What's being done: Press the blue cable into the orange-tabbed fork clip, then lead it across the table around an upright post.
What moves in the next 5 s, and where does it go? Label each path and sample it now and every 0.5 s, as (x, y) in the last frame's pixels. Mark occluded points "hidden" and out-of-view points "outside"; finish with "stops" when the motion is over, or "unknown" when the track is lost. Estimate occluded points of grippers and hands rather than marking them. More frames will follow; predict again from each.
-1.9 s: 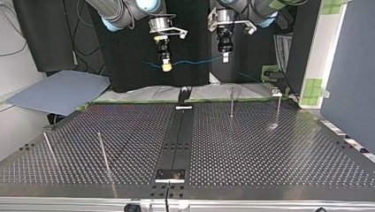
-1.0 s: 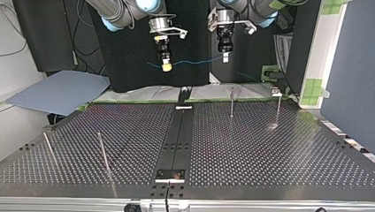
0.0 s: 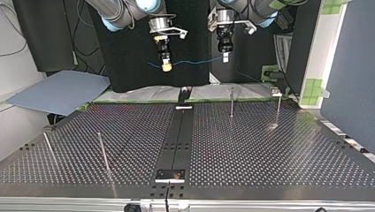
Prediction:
blue cable: (211, 60) (211, 60) (212, 60) (212, 59) (213, 59) (213, 58) (213, 57) (213, 65) (209, 73) (212, 72) (216, 71)
robot's left gripper: (226, 61) (226, 61) (226, 61) (226, 61) (226, 61) (222, 61) (223, 60) (223, 67) (231, 72) (234, 70) (239, 73)
robot's right gripper: (168, 67) (168, 67) (168, 67) (169, 66) (169, 63) (169, 63) (169, 63) (171, 74) (165, 82) (172, 77) (177, 77)

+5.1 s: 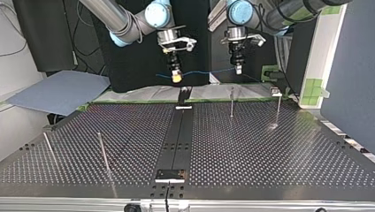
blue cable: (216, 71) (221, 80) (226, 81) (227, 82) (227, 82) (225, 78) (223, 78) (222, 81) (219, 81) (219, 85) (218, 91)
robot's left gripper: (239, 73) (243, 84) (256, 82) (253, 79) (249, 84) (251, 84) (249, 83) (249, 82) (249, 82) (248, 84) (247, 87)
robot's right gripper: (178, 78) (187, 84) (195, 85) (200, 87) (198, 82) (192, 75) (189, 71) (187, 76) (181, 77) (179, 83) (178, 86)

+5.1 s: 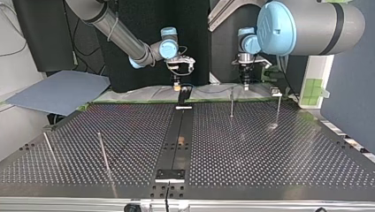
robot's left gripper: (247, 89) (246, 98) (245, 105) (246, 105) (247, 103) (248, 97) (244, 91) (242, 88) (240, 83) stops
robot's right gripper: (178, 86) (176, 88) (175, 96) (174, 105) stops

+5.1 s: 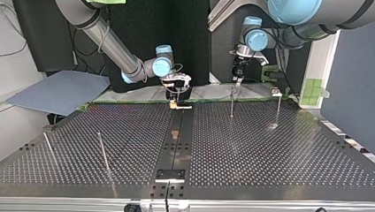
robot's left gripper: (237, 82) (237, 82) (232, 81) (222, 88) (222, 91) (223, 93) (223, 101) stops

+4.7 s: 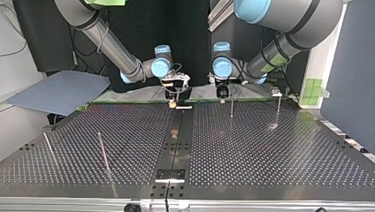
blue cable: (223, 98) (223, 98) (221, 98) (218, 102) (216, 109) (214, 122) (213, 134) (200, 137) (187, 141) (175, 141) (165, 135)
robot's left gripper: (223, 102) (223, 102) (219, 103) (216, 106) (217, 114) (220, 126) (217, 140) (209, 150) (198, 159) (167, 145) (152, 143)
robot's right gripper: (174, 103) (173, 103) (173, 105) (171, 112) (168, 120) (159, 132) (148, 143) (124, 157) (107, 157) (87, 158) (65, 158)

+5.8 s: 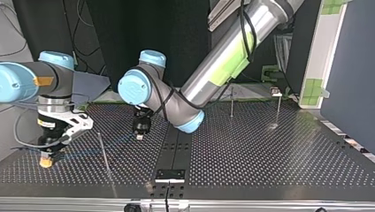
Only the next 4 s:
blue cable: (149, 125) (148, 138) (146, 145) (146, 148) (152, 143) (158, 138) (159, 135) (156, 136) (150, 140)
robot's left gripper: (140, 139) (134, 151) (118, 168) (122, 167) (130, 159) (136, 150) (138, 148) stops
robot's right gripper: (51, 158) (51, 154) (52, 138) (55, 136) (60, 138) (71, 133) (85, 123) (85, 114) (80, 108)

